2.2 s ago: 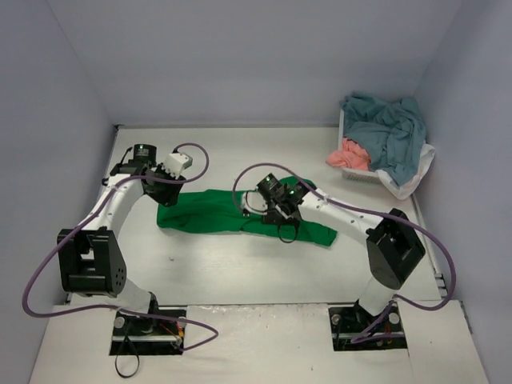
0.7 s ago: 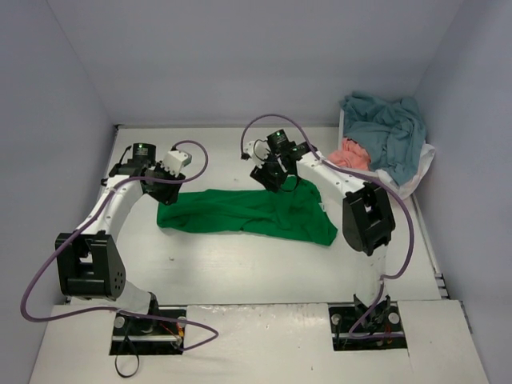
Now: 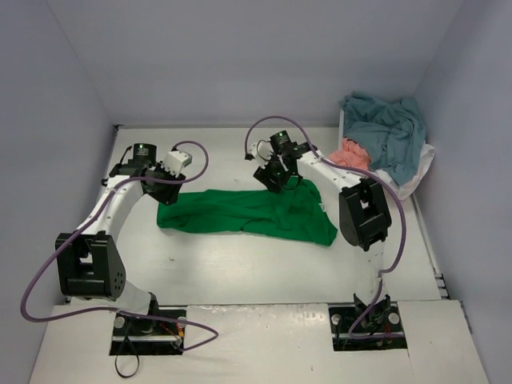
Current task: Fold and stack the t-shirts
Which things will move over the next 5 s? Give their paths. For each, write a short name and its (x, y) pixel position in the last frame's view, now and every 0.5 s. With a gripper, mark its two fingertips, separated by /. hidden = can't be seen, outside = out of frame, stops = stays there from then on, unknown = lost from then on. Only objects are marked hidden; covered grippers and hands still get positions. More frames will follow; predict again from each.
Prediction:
robot's right gripper: (271, 190)/(277, 180) (274, 195)/(278, 188) (277, 195)/(277, 195) (289, 179)/(289, 179) (305, 192)/(305, 192) (306, 219)/(308, 215) (307, 216)/(311, 203) (298, 190)/(303, 178) (291, 196)/(292, 193) (276, 191)/(276, 191) (291, 194)/(292, 194)

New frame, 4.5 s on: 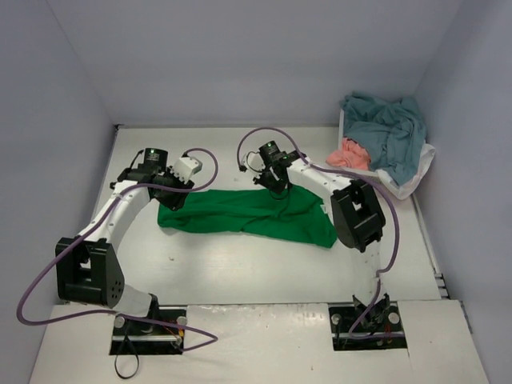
green t-shirt: (251, 214) (253, 214) (253, 215) (254, 216) (252, 217) (249, 218) (249, 218) (241, 214) (230, 208) (218, 202) (211, 204)
robot's left gripper: (176, 202)/(182, 206) (175, 201)/(182, 206) (175, 202)/(181, 206) (175, 202)/(181, 207) (177, 209)/(183, 214) (183, 211)/(189, 216) (187, 214)/(191, 218) (186, 214)/(191, 218) (188, 227)/(192, 232) (206, 252)/(208, 256) (203, 214)/(207, 220)
robot's right gripper: (276, 191)/(276, 191) (291, 194)/(292, 194) (302, 194)/(303, 193) (309, 212)/(309, 210) (300, 211)/(304, 205) (294, 202)/(297, 198) (292, 217)/(292, 216) (287, 214)/(288, 212) (281, 180)/(282, 179) (266, 169)/(268, 166) (256, 182)/(260, 175)

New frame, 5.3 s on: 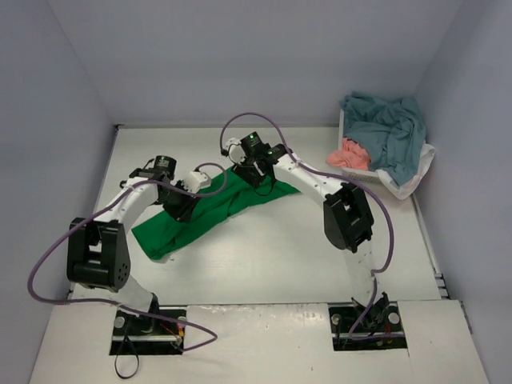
green t-shirt: (210, 206) (210, 206) (211, 201) (208, 199) (209, 198) (210, 198) (210, 198) (210, 198) (210, 198) (216, 200) (225, 204)
robot's left gripper: (185, 217)/(189, 222) (174, 226)/(178, 229) (176, 233)/(180, 236) (182, 237)/(185, 241) (212, 239)/(214, 242) (193, 194)/(197, 198) (140, 194)/(146, 195) (125, 194)/(131, 195) (130, 201)/(135, 201) (133, 204)/(138, 205) (134, 204)/(139, 205)
robot's right gripper: (253, 182)/(258, 175) (260, 192)/(262, 190) (254, 194)/(255, 193) (246, 182)/(248, 179) (243, 178)/(248, 170) (233, 193)/(238, 185) (202, 235)/(203, 228) (190, 220)/(190, 220) (186, 226)/(186, 226) (180, 243)/(180, 243) (217, 247)/(217, 247)

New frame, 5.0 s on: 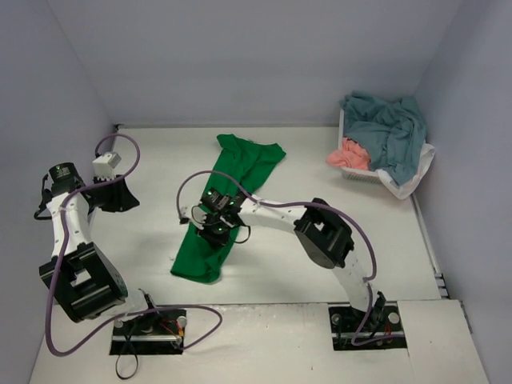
green t-shirt: (226, 204) (247, 199) (247, 200) (247, 200) (247, 200) (247, 200) (247, 200) (247, 200) (247, 199) (248, 195) (257, 196)
robot's left gripper: (134, 204)/(139, 205) (136, 203)/(141, 203) (153, 204)/(158, 206) (158, 209)/(164, 211) (156, 210)/(162, 212) (156, 211)/(162, 213) stops
robot's right gripper: (214, 248)/(214, 248) (254, 239)/(254, 239) (253, 226)/(258, 216) (259, 269)/(260, 251) (266, 273)/(263, 253) (257, 283)/(252, 263) (248, 282)/(244, 262) (234, 275)/(231, 257) (230, 267)/(229, 256) (237, 250)/(237, 250) (258, 262)/(258, 262)

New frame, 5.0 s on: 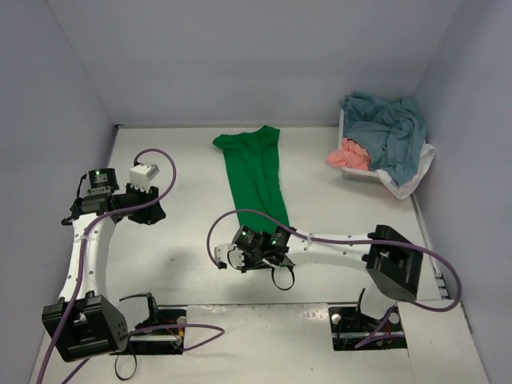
green t-shirt: (257, 194) (258, 209) (257, 204) (256, 198) (253, 193) (250, 188) (247, 182) (246, 177) stops
robot's left gripper: (159, 215)/(164, 216) (156, 212)/(162, 215) (157, 213)/(163, 215) (157, 210)/(163, 212) (159, 208)/(164, 210) (159, 207)/(165, 208) (160, 207)/(165, 208) (160, 207)/(166, 209) (161, 207)/(166, 209) (163, 207)/(169, 208) (173, 197)/(178, 199)
robot's right gripper: (259, 260)/(259, 260) (257, 277)/(257, 277) (254, 249)/(254, 249) (251, 221)/(251, 221) (244, 208)/(244, 208) (236, 198)/(236, 198) (231, 185)/(231, 185) (228, 177)/(228, 177) (235, 193)/(236, 179) (236, 177)/(241, 161) (246, 187)/(246, 187)

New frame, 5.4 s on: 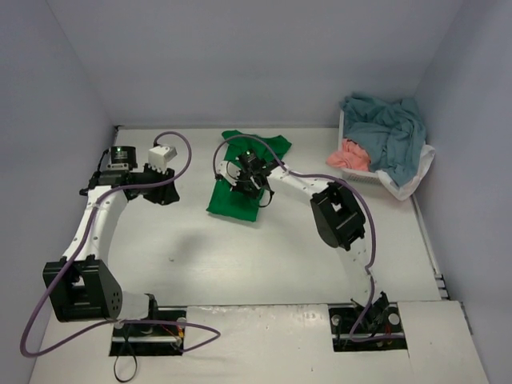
green t-shirt: (246, 176) (245, 176) (244, 176) (244, 176) (245, 181) (249, 197) (251, 210) (251, 210) (251, 210) (249, 208) (247, 206)
robot's right gripper: (246, 195)/(246, 195) (246, 198)/(250, 188) (241, 209)/(242, 205) (233, 198)/(233, 197) (236, 206)/(236, 206) (247, 235)/(247, 235) (254, 241)/(256, 229) (256, 271)/(256, 254) (257, 270)/(257, 253) (253, 271)/(253, 254) (243, 254)/(243, 252)

